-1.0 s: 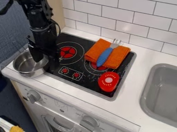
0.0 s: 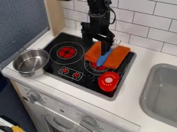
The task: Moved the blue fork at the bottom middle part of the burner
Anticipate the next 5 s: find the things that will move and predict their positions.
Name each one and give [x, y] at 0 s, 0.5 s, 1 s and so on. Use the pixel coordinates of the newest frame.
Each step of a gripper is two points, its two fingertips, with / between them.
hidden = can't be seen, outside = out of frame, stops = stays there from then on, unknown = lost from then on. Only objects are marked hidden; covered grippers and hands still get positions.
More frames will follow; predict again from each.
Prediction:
blue-handled fork: [108, 54] [108, 54] [108, 54] [107, 53] [106, 52] [106, 52] [106, 52] [106, 52] [105, 52] [104, 48] [97, 46]
black robot gripper: [87, 46]/[104, 55] [90, 49]/[106, 57] [92, 51]/[108, 59] [94, 53]/[108, 59] [96, 53]/[106, 58] [95, 50]/[110, 57] [96, 47]/[111, 56] [97, 49]/[110, 57] [100, 53]/[107, 56] [99, 50]/[106, 53] [91, 47]/[97, 50]

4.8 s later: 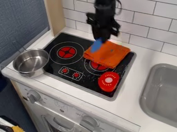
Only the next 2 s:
blue-handled fork: [103, 39] [88, 57] [73, 74] stops
black robot gripper: [97, 39]/[104, 43] [81, 58]/[88, 62] [65, 76]/[71, 80] [62, 77]/[72, 84] [59, 77]/[74, 87]

